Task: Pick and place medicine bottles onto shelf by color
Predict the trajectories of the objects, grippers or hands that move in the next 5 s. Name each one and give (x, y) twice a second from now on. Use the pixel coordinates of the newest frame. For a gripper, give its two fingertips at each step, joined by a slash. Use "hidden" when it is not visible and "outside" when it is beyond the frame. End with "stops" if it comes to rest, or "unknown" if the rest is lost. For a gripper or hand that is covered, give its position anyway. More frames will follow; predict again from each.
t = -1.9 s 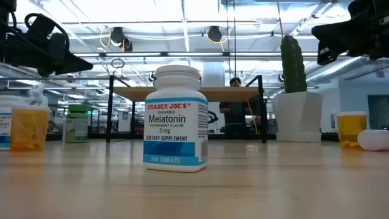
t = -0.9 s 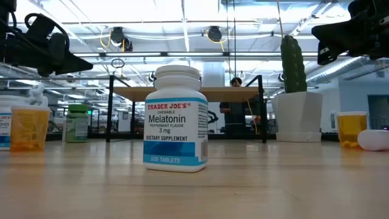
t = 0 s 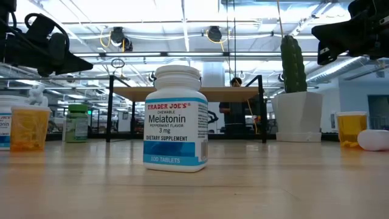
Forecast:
robot's left gripper: (93, 67)/(94, 66) (93, 67)/(94, 66) (93, 67)/(94, 66) (93, 67)/(94, 66) (93, 67)/(94, 66) (93, 67)/(94, 66) (94, 66)/(95, 65) (88, 64)/(89, 63) (82, 76)/(93, 71) (75, 102)/(92, 101) (69, 113)/(86, 114)
robot's right gripper: (312, 37)/(312, 37) (312, 37)/(312, 37) (312, 37)/(312, 37) (312, 37)/(312, 37) (312, 37)/(312, 37) (312, 37)/(312, 37) (311, 26)/(311, 26) (296, 39)/(293, 44) (283, 57)/(283, 65) (280, 66)/(282, 74) (280, 67)/(282, 74)

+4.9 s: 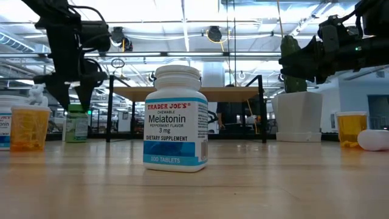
green supplement bottle: (77, 123) (75, 117) (88, 81) (119, 51) (145, 66) (143, 82) stops
robot's left gripper: (70, 112)/(87, 112) (73, 113)/(85, 113) (79, 74)/(91, 73) (112, 37)/(123, 35) (140, 60)/(151, 59) (139, 76)/(150, 75) (138, 67)/(148, 66) (105, 41)/(115, 41) (92, 77)/(100, 80) (69, 106)/(82, 109) (69, 112)/(82, 116)
robot's right gripper: (280, 67)/(282, 74) (280, 67)/(282, 75) (280, 67)/(282, 75) (280, 68)/(282, 76) (280, 69)/(282, 77) (280, 76)/(283, 83) (280, 76)/(282, 83) (280, 76)/(282, 83) (279, 74)/(281, 82) stops

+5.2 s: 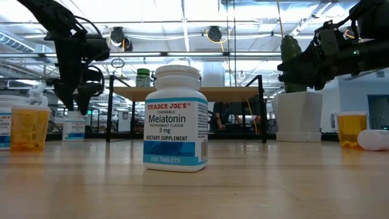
white bottle with blue label: (74, 126) (72, 126) (71, 125) (82, 93) (110, 58) (137, 70) (140, 78) (141, 79) stops
robot's left gripper: (72, 112)/(84, 115) (69, 119)/(81, 122) (71, 119)/(78, 121) (75, 92)/(83, 93) (107, 48)/(113, 46) (138, 65)/(141, 64) (141, 72)/(141, 72) (140, 72)/(140, 72) (132, 69)/(133, 72) (105, 59)/(108, 57) (47, 82)/(30, 81)
robot's right gripper: (279, 73)/(281, 81) (279, 72)/(281, 81) (279, 72)/(281, 81) (279, 72)/(281, 81) (280, 74)/(281, 82) (280, 73)/(281, 82) (280, 74)/(281, 82) (281, 70)/(280, 79) (281, 68)/(279, 78) (281, 63)/(279, 74) (281, 63)/(279, 74)

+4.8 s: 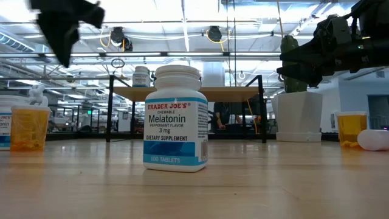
white bottle with blue label: (10, 123) (9, 123) (9, 123) (10, 123) (18, 123) (33, 122) (40, 122) (50, 113) (67, 97) (85, 80) (110, 75)
amber pill bottle: (29, 128) (29, 128) (29, 128) (29, 128) (33, 128) (35, 128) (35, 128) (36, 128) (38, 128) stops
robot's left gripper: (67, 69)/(63, 66) (34, 97)/(10, 98) (41, 89)/(19, 89) (30, 102)/outside (21, 109)/(1, 111) (36, 97)/(29, 97) (49, 98)/(33, 96) (50, 106)/(35, 106) (51, 108)/(42, 107) (85, 78)/(79, 75) (135, 52)/(133, 50)
robot's right gripper: (281, 63)/(279, 74) (281, 61)/(278, 73) (281, 60)/(278, 72) (282, 59)/(278, 72) (281, 58)/(278, 71) (281, 59)/(278, 71) (282, 59)/(278, 72) (282, 59)/(278, 71) (281, 55)/(278, 68) stops

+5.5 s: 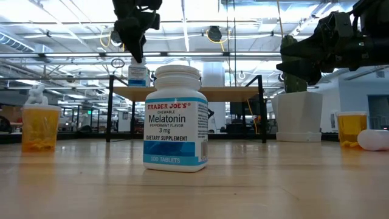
robot's left gripper: (142, 67)/(140, 66) (140, 68)/(137, 68) (136, 48)/(134, 48) (99, 42)/(98, 34) outside outside outside outside outside outside outside
robot's right gripper: (281, 57)/(278, 70) (281, 58)/(278, 71) (281, 57)/(278, 70) (281, 61)/(278, 73) (281, 62)/(278, 76) (283, 55)/(278, 70) (286, 23)/(274, 42) (260, 29)/(250, 46) (256, 25)/(246, 42) (256, 21)/(246, 39) (256, 25)/(246, 41)

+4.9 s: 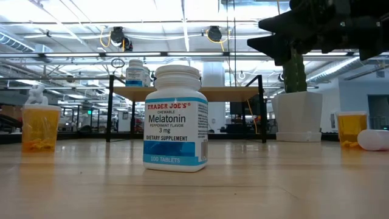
white bottle with purple label: hidden hidden hidden hidden hidden (103, 83) (117, 66) (131, 49) (144, 45) (155, 60) (164, 73)
robot's left gripper: outside outside outside outside (46, 55)/(38, 40) (101, 60)/(96, 49) (119, 58)/(114, 46) (120, 57)/(114, 44) outside outside outside
robot's right gripper: (256, 23)/(246, 41) (256, 26)/(246, 42) (256, 27)/(246, 43) (248, 19)/(237, 39) outside/(171, 16) (121, 23)/(132, 51) (106, 60)/(121, 80) (108, 67)/(118, 80) (147, 22)/(154, 31) (161, 57)/(167, 62) (156, 69)/(163, 74)

